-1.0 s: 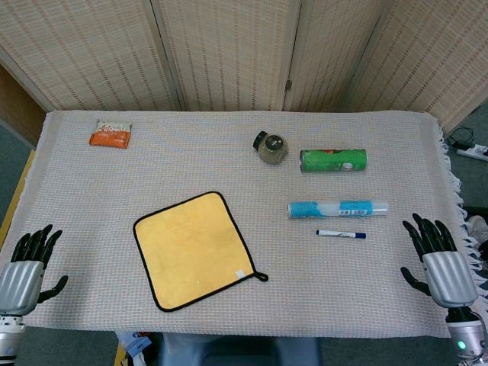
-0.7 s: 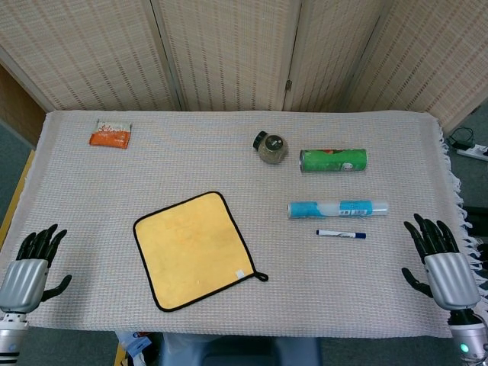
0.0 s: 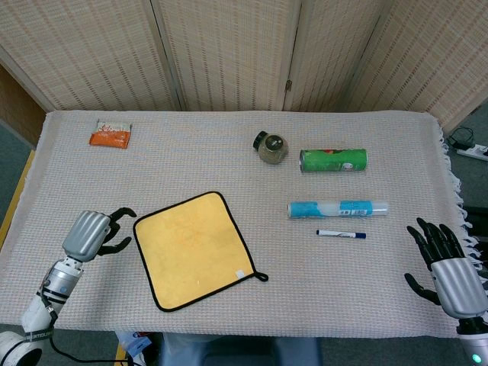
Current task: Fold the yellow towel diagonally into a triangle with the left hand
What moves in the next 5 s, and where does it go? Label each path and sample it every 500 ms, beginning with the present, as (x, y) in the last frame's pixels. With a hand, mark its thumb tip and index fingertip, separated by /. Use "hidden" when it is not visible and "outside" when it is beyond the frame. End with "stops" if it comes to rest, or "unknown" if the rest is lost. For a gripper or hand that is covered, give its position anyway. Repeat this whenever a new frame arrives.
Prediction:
yellow towel with dark backing: (194, 251) (194, 251) (194, 251) (194, 251) (194, 251) (194, 251) (194, 252) (194, 253) (192, 256) (189, 263) (188, 267)
left robot hand: (130, 239)/(136, 216) (169, 213)/(175, 192) (188, 207)/(194, 188) (200, 201)/(206, 185) (210, 206)/(216, 190) (210, 207)/(217, 189) (213, 207)/(217, 198) (210, 208)/(212, 204) (202, 221)/(204, 217) (191, 250)/(193, 245) (185, 276)/(188, 271)
right robot hand: (406, 274)/(408, 227) (409, 271)/(411, 224) (432, 271)/(441, 223) (447, 272)/(461, 225) (450, 274)/(463, 226) (454, 275)/(467, 227) (453, 276)/(466, 228) (447, 277)/(461, 228) (439, 280)/(449, 232) (431, 284)/(439, 235) (426, 288)/(433, 240)

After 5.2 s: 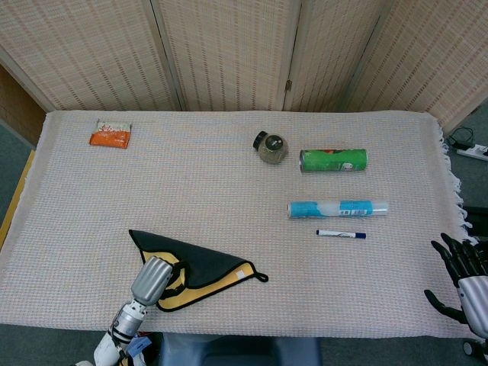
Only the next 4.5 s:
left robot hand: (184, 286)/(187, 281) (177, 295)/(180, 289) (176, 303)/(180, 296) (170, 305)/(176, 293) (158, 299)/(166, 280) (157, 299)/(171, 278) (153, 303)/(169, 283) (145, 303)/(157, 286) (136, 287)/(149, 267) (94, 265)/(93, 233)
right robot hand: (425, 290)/(432, 242) (425, 292)/(431, 243) (423, 293)/(428, 244) (421, 294)/(426, 245) (419, 294)/(424, 245) (419, 294)/(423, 246) (419, 296)/(423, 247) (418, 295)/(423, 247) (419, 295)/(423, 247) (420, 289)/(425, 241)

